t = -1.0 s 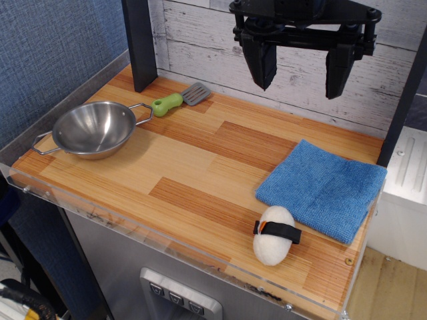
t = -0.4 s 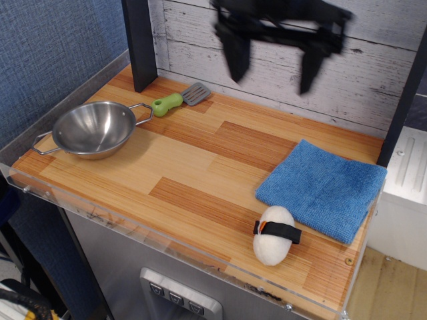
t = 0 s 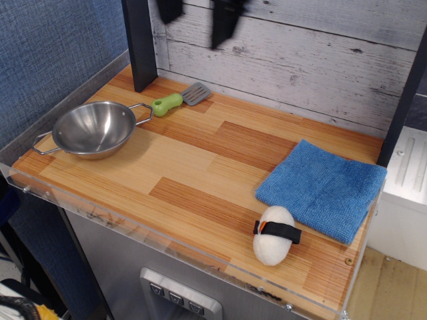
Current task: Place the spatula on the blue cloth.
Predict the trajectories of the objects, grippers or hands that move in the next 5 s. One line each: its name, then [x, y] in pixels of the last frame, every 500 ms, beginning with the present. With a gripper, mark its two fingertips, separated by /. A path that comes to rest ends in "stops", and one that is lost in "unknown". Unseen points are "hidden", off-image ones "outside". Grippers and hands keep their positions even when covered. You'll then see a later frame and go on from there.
green-handled grey spatula: [181, 99] [181, 99] [181, 99] [181, 99] [181, 99] [181, 99] [181, 99] [180, 99] [181, 99] [190, 95] [195, 73]
black robot gripper: [167, 23]/[216, 49] [146, 31]/[181, 57] [124, 38]/[146, 66] [121, 60]/[150, 78] [149, 73]/[181, 90] [159, 85]/[190, 100] [153, 94]/[181, 109] [153, 103]/[172, 114] [155, 105]/[168, 113] [164, 98]/[177, 106] [167, 69]/[183, 77]

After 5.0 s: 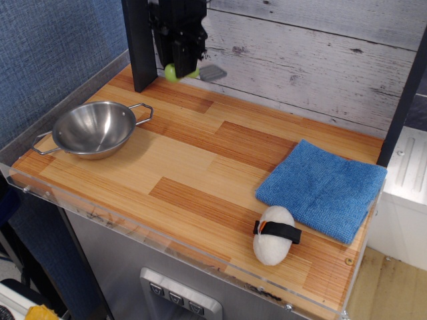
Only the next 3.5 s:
green-handled grey spatula: [195, 73] [215, 65] [252, 83] [304, 124] [328, 166] stops
black robot gripper: [167, 69]/[183, 77] [184, 61]/[198, 71] [218, 75]/[230, 87] [273, 113]/[281, 126] [299, 155]/[305, 168] [298, 158]/[309, 179] [294, 127]/[307, 154] [288, 81]/[303, 113]

